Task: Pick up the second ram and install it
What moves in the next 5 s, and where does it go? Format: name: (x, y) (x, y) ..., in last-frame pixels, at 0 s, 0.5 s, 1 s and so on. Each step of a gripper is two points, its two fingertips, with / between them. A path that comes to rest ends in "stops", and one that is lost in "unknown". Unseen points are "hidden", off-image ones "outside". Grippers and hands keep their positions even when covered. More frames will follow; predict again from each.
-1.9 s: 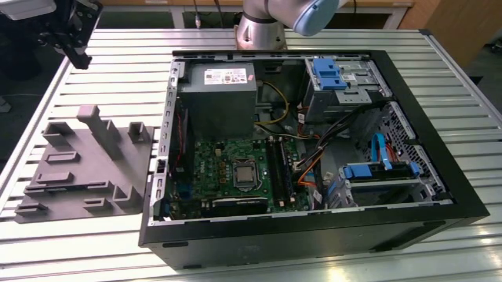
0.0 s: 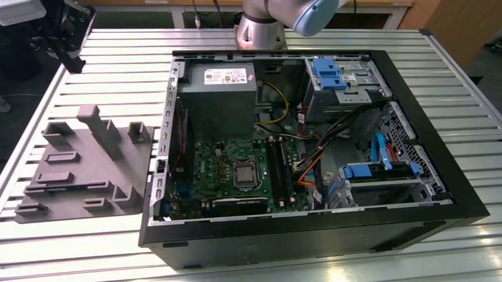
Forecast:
gripper: (77, 67)/(76, 67) (75, 68)/(75, 68) (73, 68)/(73, 68) (72, 69)/(71, 69) (70, 69)/(69, 69) (68, 70)/(68, 70) (66, 70)/(66, 70) (65, 70)/(64, 70) (63, 71)/(62, 71) stops

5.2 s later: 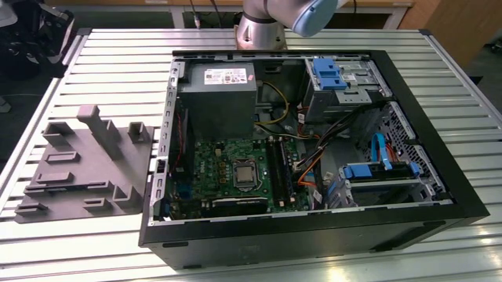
gripper: (59, 72)/(58, 72) (56, 73)/(56, 73) (54, 74)/(54, 74) (52, 75)/(52, 75) (50, 76)/(49, 76) (48, 76)/(48, 76) (47, 77)/(47, 77) stops

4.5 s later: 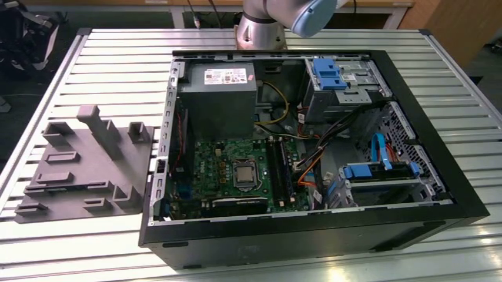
gripper: (45, 78)/(44, 78) (44, 79)/(43, 79) (43, 79)/(42, 79) (42, 81)/(41, 81) (41, 82)/(41, 82) (41, 84)/(40, 84) (40, 85)/(40, 85) (40, 86)/(39, 86) stops

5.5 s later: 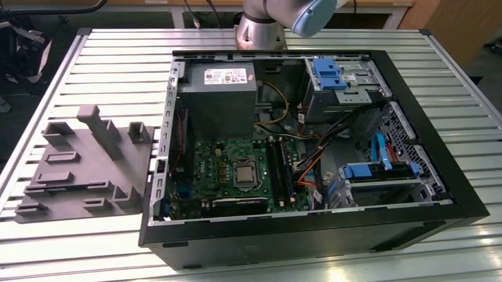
gripper: (39, 90)/(38, 90) (39, 91)/(38, 91) (38, 93)/(38, 93) (38, 94)/(37, 94) (37, 95)/(37, 95) (37, 96)/(36, 96) (37, 98)/(36, 98) stops

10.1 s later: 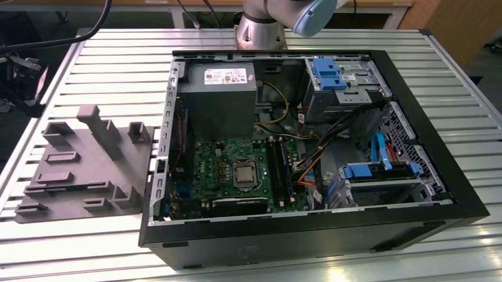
gripper: (36, 112)/(36, 112) (36, 114)/(35, 114) (35, 116)/(35, 116) (35, 118)/(35, 118) (35, 120)/(34, 120) (35, 122)/(34, 122) (35, 124)/(34, 124) (34, 126)/(34, 126) (34, 129)/(34, 129) (34, 131)/(34, 131) (35, 133)/(34, 133)

